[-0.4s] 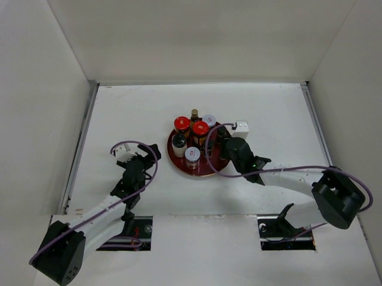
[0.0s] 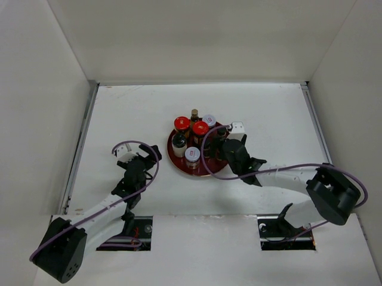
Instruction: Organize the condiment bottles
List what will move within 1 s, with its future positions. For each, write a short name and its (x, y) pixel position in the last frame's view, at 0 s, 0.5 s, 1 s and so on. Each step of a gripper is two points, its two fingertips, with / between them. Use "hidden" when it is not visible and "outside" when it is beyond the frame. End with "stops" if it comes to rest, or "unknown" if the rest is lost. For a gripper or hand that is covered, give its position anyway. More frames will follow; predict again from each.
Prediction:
robot's left gripper: (139, 156)/(156, 145) (140, 151)/(157, 140) (138, 149)/(156, 137)
robot's right gripper: (211, 145)/(230, 144) (235, 133)/(253, 137) (245, 138)/(262, 146)

